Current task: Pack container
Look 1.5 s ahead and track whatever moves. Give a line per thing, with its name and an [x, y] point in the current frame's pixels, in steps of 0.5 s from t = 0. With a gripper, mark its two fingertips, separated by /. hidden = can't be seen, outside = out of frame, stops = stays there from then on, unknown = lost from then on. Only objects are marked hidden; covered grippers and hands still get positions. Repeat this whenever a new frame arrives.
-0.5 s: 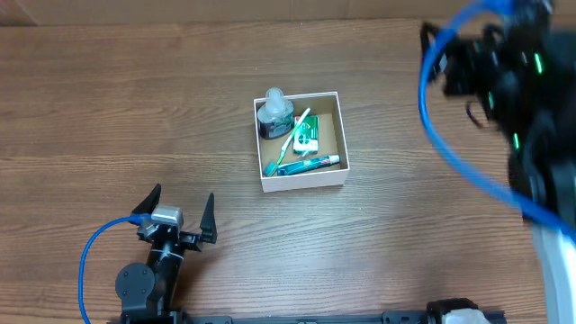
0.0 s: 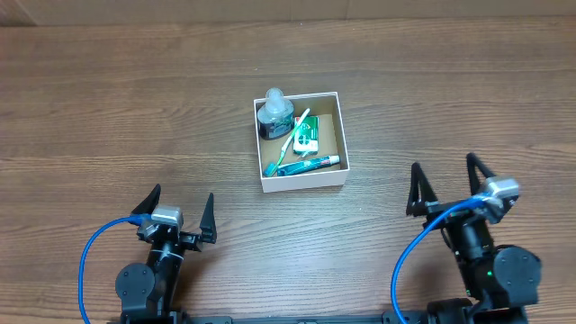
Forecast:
robot's right gripper: [416, 164]/[468, 155] [404, 185]/[449, 178] [409, 183]/[454, 180] [409, 183]/[454, 180]

